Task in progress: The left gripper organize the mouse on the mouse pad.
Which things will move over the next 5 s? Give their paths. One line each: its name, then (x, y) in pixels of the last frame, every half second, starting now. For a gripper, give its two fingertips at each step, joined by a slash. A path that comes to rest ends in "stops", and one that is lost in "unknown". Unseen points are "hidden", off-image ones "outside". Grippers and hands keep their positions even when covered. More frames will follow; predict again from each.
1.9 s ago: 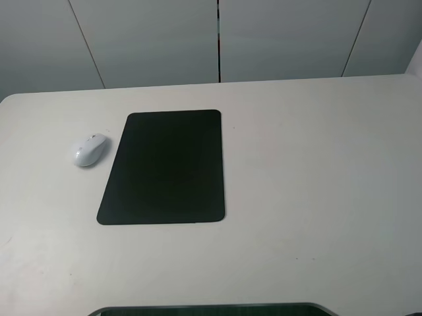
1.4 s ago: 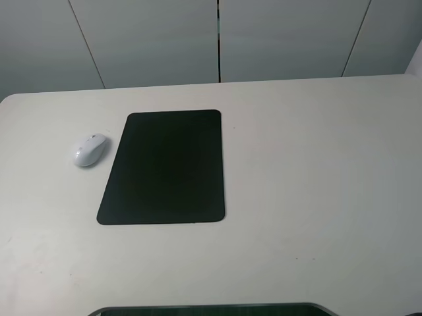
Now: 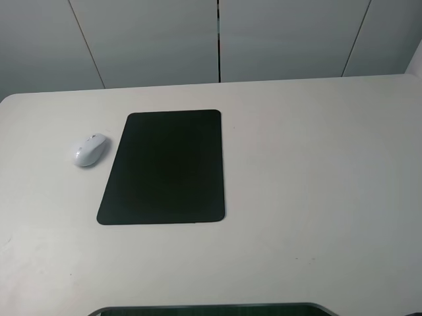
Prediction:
left gripper: outside outside (0, 101)/(34, 105) (14, 107)/(56, 111) (34, 125)/(75, 128) (53, 145)/(89, 147) (65, 148)/(100, 151) (69, 153)/(103, 157) (70, 152)/(104, 156) stops

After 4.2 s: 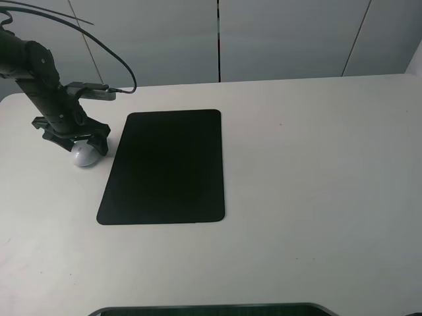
white computer mouse: (90, 150) (90, 150) (89, 150) (100, 144) (110, 139) (123, 138) (140, 143) (157, 148) (167, 153) (168, 156) (168, 159)
left gripper: (71, 151)/(105, 155) (71, 151)/(105, 156) (74, 151)/(100, 155) (84, 147)/(112, 149) (94, 144)/(123, 143) (108, 144)/(138, 141) (125, 149)/(155, 146) (142, 153)/(172, 151) (152, 157)/(183, 155) (153, 161)/(184, 159) (152, 163)/(185, 160)

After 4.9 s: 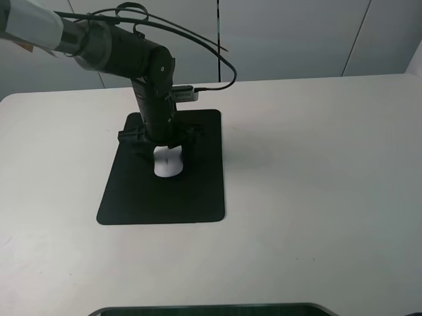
left gripper: (152, 163)/(185, 161) (148, 163)/(186, 160) (140, 147)/(183, 144) (111, 111)/(156, 114) (84, 91)/(129, 101) outside outside outside outside outside outside

